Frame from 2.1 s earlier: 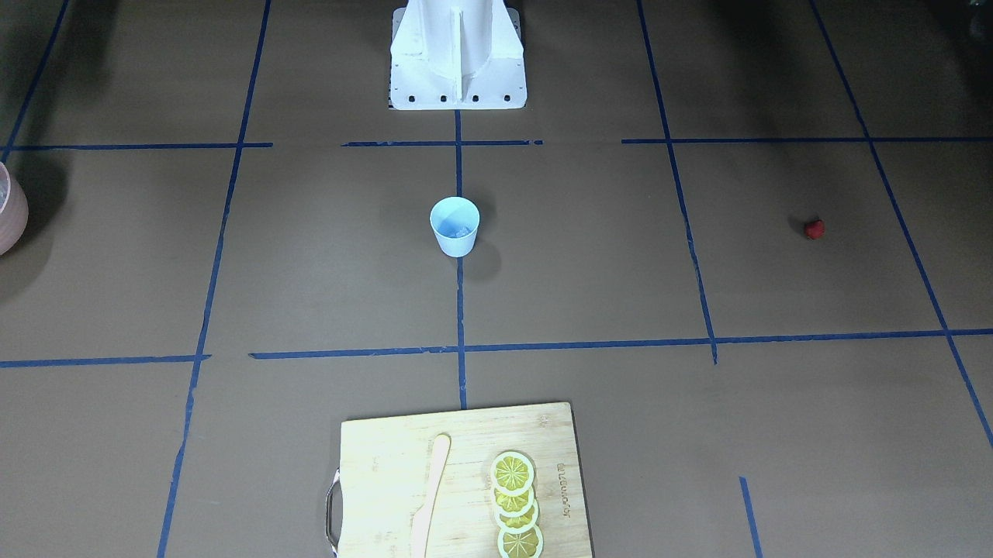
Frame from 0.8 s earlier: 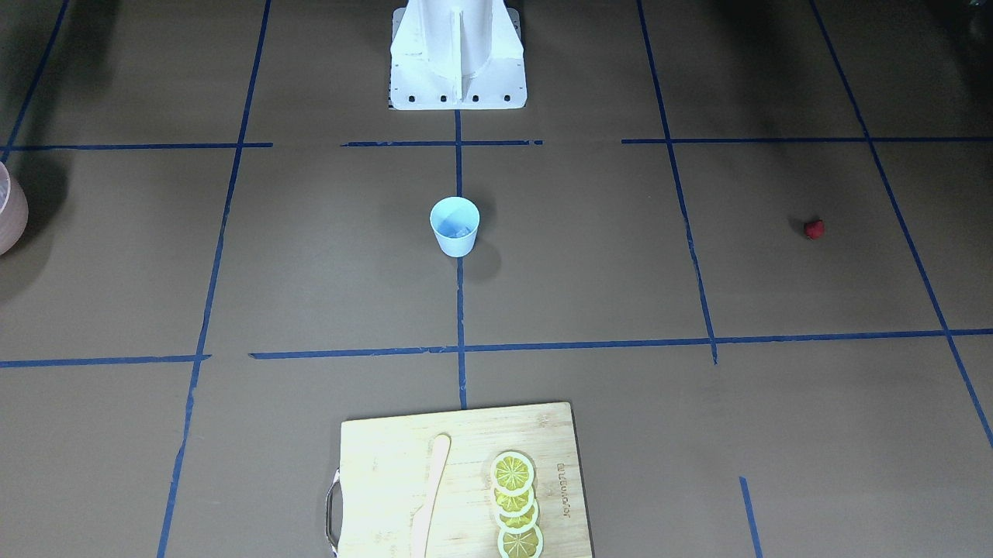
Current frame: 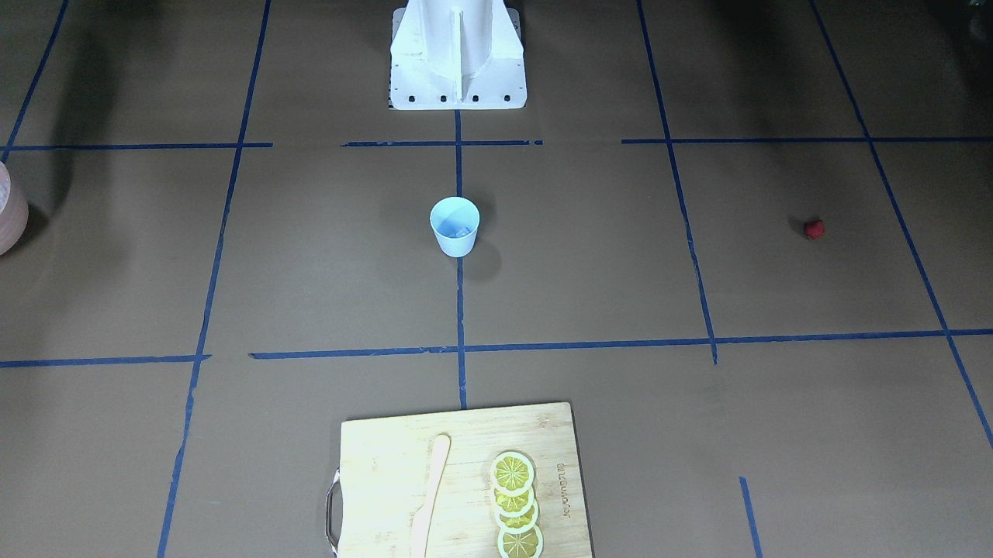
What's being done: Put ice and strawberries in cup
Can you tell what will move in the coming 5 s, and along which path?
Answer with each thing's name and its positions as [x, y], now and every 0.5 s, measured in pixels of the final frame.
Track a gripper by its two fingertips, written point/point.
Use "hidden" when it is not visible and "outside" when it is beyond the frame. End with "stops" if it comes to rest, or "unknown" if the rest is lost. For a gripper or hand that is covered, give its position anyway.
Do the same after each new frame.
clear ice cube: hidden [88, 220] [222, 218] [372, 216] [430, 220] [444, 226] [456, 231] stops
left gripper: outside [78, 226]/[96, 217] [212, 222]/[230, 216] [362, 217]/[379, 214] [420, 215]/[440, 213] [432, 215]/[456, 213] [437, 216]/[469, 212] [410, 217]/[460, 212] [383, 219]/[452, 212] [266, 242]/[344, 231] [147, 266]/[233, 250]

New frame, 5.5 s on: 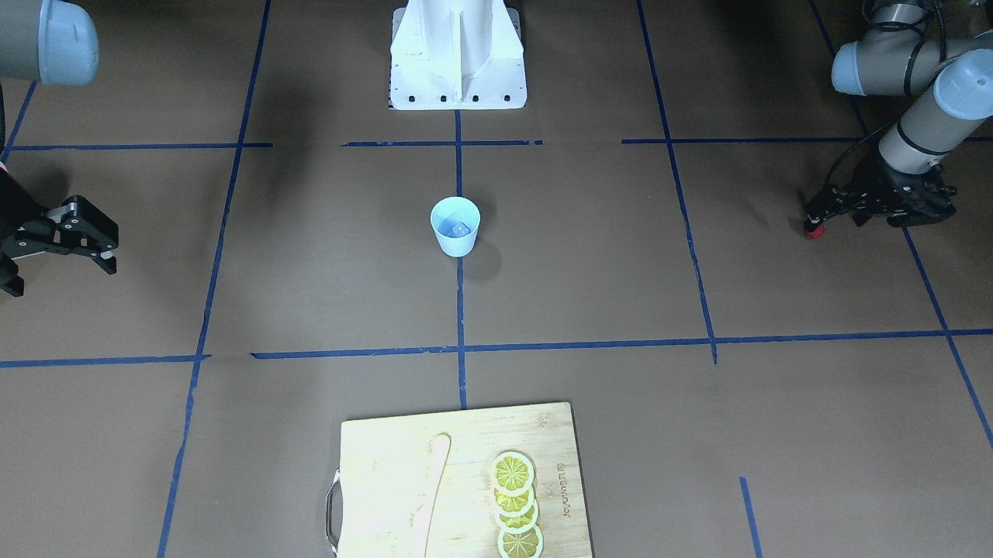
red strawberry: [813, 229] [813, 229] [813, 229] [813, 229] [813, 229] [813, 226] [813, 222] [813, 218] [758, 207] [689, 194] [619, 181]
left gripper: [17, 293]/[112, 271] [5, 292]/[93, 274] [0, 291]/[86, 274] [0, 291]/[86, 274] [0, 291]/[87, 274] [0, 291]/[87, 274] [0, 291]/[87, 274] [0, 291]/[87, 274] outside outside outside
right gripper: [808, 228]/[858, 222] [803, 232]/[850, 227] [799, 234]/[844, 230] [797, 235]/[838, 230] [795, 235]/[833, 231] [797, 231]/[829, 227] [800, 225]/[827, 223] [803, 220]/[824, 218] [748, 209]/[769, 207] [678, 197]/[700, 194] [609, 184]/[632, 181]

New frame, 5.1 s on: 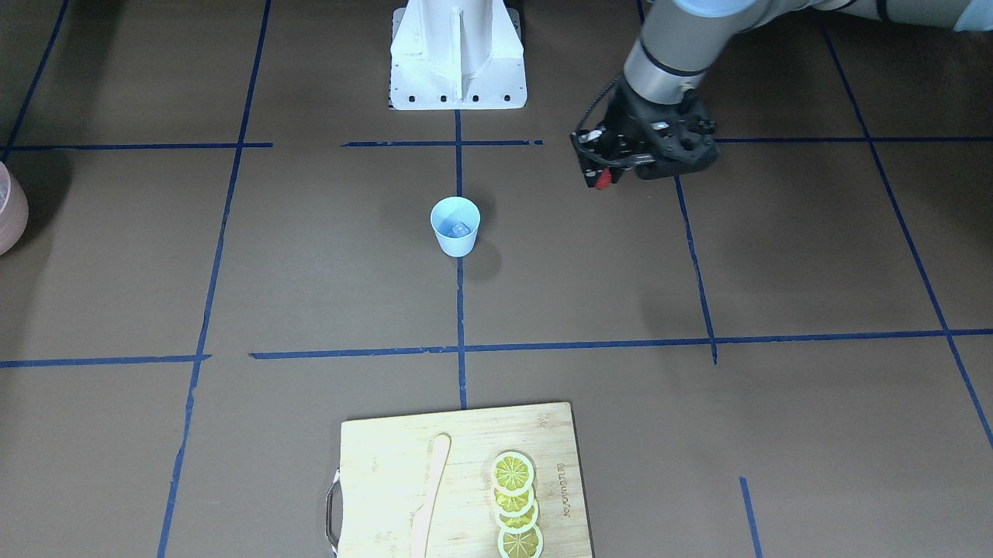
red strawberry: [602, 178] [552, 183] [505, 189] [484, 205] [464, 221] [450, 233] stops
right gripper: [591, 181]/[614, 178] [541, 185]/[564, 182] [494, 190]/[515, 187] [472, 199]/[496, 198] [451, 209]/[476, 209] [455, 221]/[483, 223] [522, 240]/[556, 246] [588, 260]/[629, 268] outside outside outside

